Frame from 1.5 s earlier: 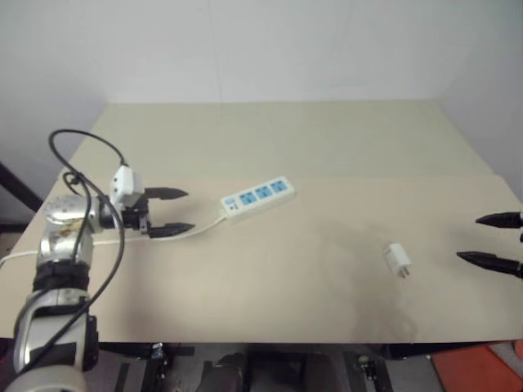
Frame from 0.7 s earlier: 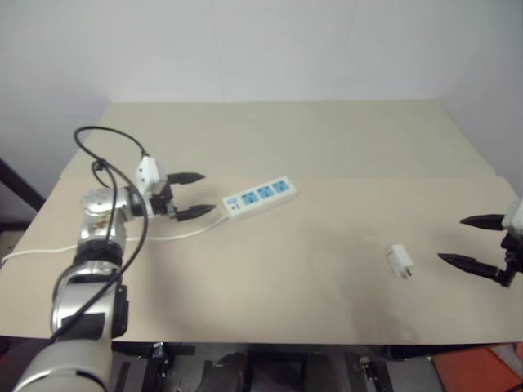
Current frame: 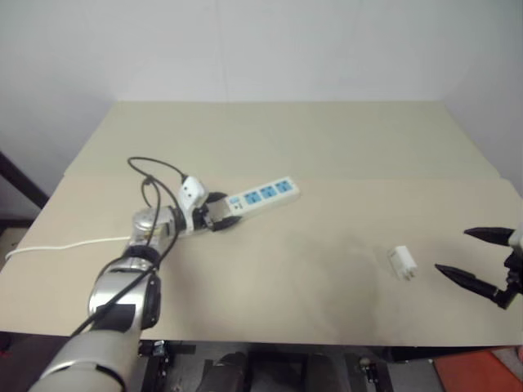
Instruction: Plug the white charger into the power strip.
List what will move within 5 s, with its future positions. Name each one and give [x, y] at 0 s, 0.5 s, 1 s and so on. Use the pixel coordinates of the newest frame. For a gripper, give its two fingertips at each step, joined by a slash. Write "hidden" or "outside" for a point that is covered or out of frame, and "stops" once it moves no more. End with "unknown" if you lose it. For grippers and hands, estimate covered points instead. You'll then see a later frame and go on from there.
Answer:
white power strip with blue sockets: [262, 198] [269, 209] [275, 220] [283, 229] [280, 229] [279, 229] [279, 228] [279, 226] [288, 232] [291, 236] [294, 238]
left gripper: [228, 195]/[242, 217] [235, 204]/[247, 228] [242, 212]/[253, 238] [258, 217]/[263, 247] [253, 215]/[260, 244] [251, 216]/[258, 243] [251, 217]/[259, 243] [252, 218]/[260, 243] [260, 221]/[266, 247] [263, 223]/[268, 250] [266, 225]/[270, 252]
right gripper: [463, 231]/[434, 265] [459, 231]/[429, 263] [454, 232]/[424, 261] [447, 230]/[416, 259] [450, 232]/[419, 260] [454, 226]/[423, 257] [450, 221]/[420, 250] [445, 216]/[415, 241] [432, 224]/[410, 239] [412, 235]/[400, 246] [395, 243]/[391, 252]

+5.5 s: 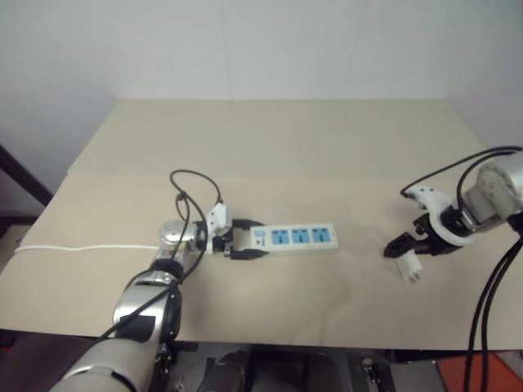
white power strip with blue sockets: [294, 238] [293, 240] [293, 241] [293, 248] [288, 250] [286, 250] stops
white charger: [408, 265] [390, 234] [373, 204] [327, 189] [295, 202] [282, 214] [273, 223] [266, 231] stops
left gripper: [266, 225]/[270, 252] [266, 226]/[269, 254] [265, 227]/[267, 255] [265, 232]/[267, 261] [260, 234]/[262, 263] [258, 234]/[260, 264] stops
right gripper: [389, 247]/[384, 256] [377, 221]/[372, 229] [365, 195]/[360, 201] [326, 176]/[319, 193] [297, 188]/[291, 204] [285, 200]/[279, 215] [275, 210]/[270, 225] [268, 220]/[263, 233] stops

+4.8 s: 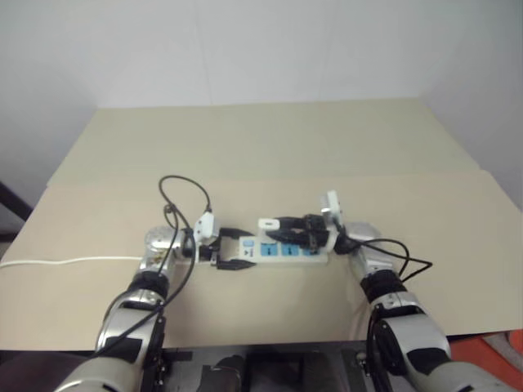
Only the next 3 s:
right gripper: [270, 220]/[265, 233] [272, 222]/[266, 236] [271, 223]/[265, 237] [269, 224]/[264, 238] [268, 225]/[262, 239] [274, 221]/[270, 243] [281, 218]/[278, 246]

